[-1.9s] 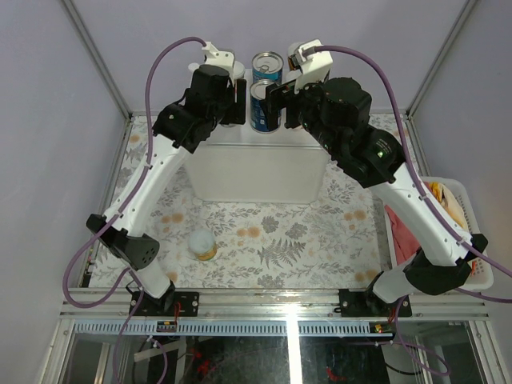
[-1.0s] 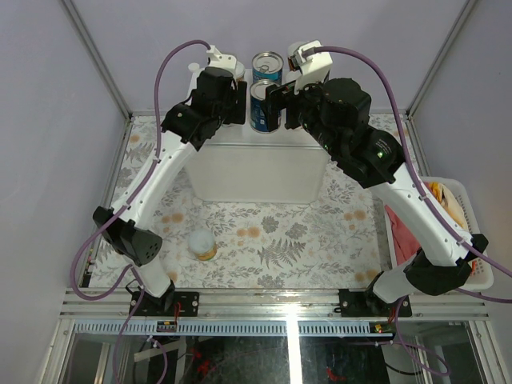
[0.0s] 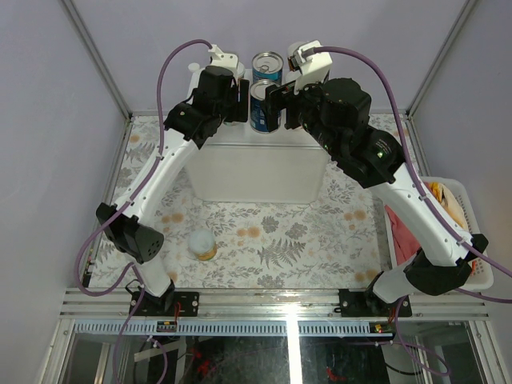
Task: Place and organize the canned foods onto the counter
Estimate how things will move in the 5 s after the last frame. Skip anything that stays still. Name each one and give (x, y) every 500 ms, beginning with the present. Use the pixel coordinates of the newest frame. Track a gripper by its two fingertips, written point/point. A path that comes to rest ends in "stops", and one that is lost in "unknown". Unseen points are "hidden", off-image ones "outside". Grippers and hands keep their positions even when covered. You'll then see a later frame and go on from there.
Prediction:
left gripper: (210, 79)/(245, 80) (209, 79)/(245, 80) (201, 77)/(245, 77) (196, 72)/(241, 72) (189, 67)/(237, 67) (158, 93)/(206, 84) (130, 134)/(176, 114) (126, 148)/(170, 127) (135, 168)/(176, 152) (159, 190)/(193, 179) (184, 211)/(214, 203)
right gripper: (271, 130)/(291, 127) (271, 130)/(291, 127) (271, 130)/(291, 127) (271, 130)/(291, 127) (271, 130)/(291, 127) (263, 143)/(283, 138) (245, 171)/(263, 164) (234, 231)/(249, 221) (246, 240)/(260, 232) (260, 228)/(274, 221) (271, 213)/(287, 208)

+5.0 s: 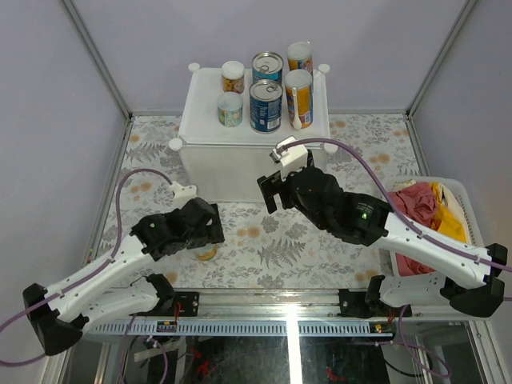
orange-yellow can with translucent lid: (202, 245) (202, 245) (202, 245) (202, 245) hidden hidden hidden hidden (289, 236) stops
left gripper: (186, 212)/(215, 205) (184, 217)/(211, 207) (182, 223)/(207, 209) (181, 225)/(205, 211) (185, 224)/(209, 211) (190, 222)/(214, 211) (213, 217)/(240, 216) (251, 209)/(284, 224) (264, 223)/(294, 248) (257, 220)/(290, 246) (263, 219)/(296, 249)
right gripper: (272, 212)/(288, 207) (277, 211)/(294, 206) (283, 209)/(299, 205) (284, 209)/(302, 205) (284, 210)/(302, 206) (285, 210)/(302, 206) (286, 208)/(303, 204) (289, 205)/(306, 201) stops

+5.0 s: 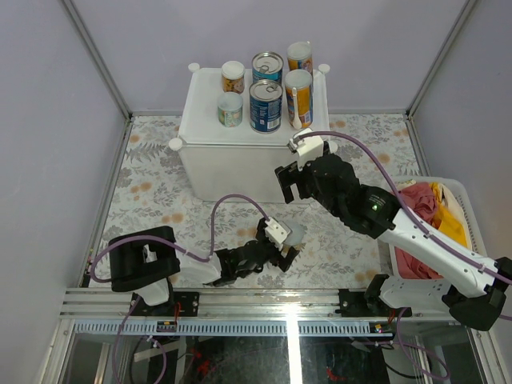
orange-yellow can with translucent lid: (292, 236) (293, 236) (293, 236) (293, 234) (286, 227) (278, 219) hidden hidden hidden hidden (200, 90)
left gripper: (263, 219)/(296, 250) (265, 219)/(299, 249) (266, 214)/(303, 242) (267, 216)/(302, 240) (260, 209)/(296, 234) (237, 185)/(279, 203) (204, 142)/(250, 148) (171, 99)/(221, 92) (154, 68)/(203, 55) (164, 64)/(208, 55) (168, 63)/(211, 55)
right gripper: (289, 202)/(306, 198) (290, 198)/(306, 194) (290, 200)/(306, 196) (290, 200)/(306, 196) (292, 200)/(308, 196) (294, 196)/(311, 193) (295, 189)/(313, 186) (295, 181)/(315, 178) (297, 172)/(317, 170) (300, 163)/(320, 161) (302, 160)/(322, 158)

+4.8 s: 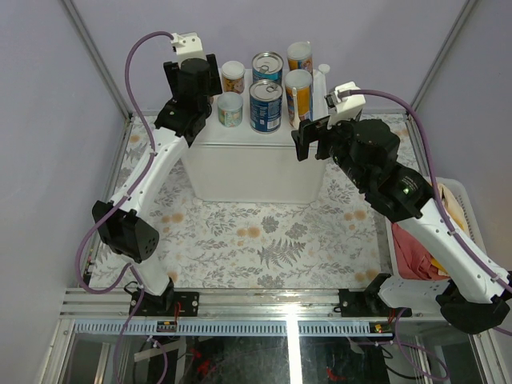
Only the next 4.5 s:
left gripper: (168, 62)/(211, 54) (169, 63)/(212, 56) (169, 65)/(213, 58) (169, 65)/(212, 59) (168, 69)/(215, 60) (164, 67)/(215, 58) (158, 63)/(211, 52) (151, 67)/(213, 52) (182, 160)/(262, 158) (183, 171)/(269, 168)
right gripper: (302, 160)/(322, 158) (302, 160)/(322, 158) (302, 159)/(322, 158) (301, 159)/(320, 158) (301, 159)/(320, 158) (301, 159)/(320, 158) (300, 159)/(319, 158) (297, 152)/(318, 151) (321, 91)/(379, 107) (338, 93)/(394, 119)

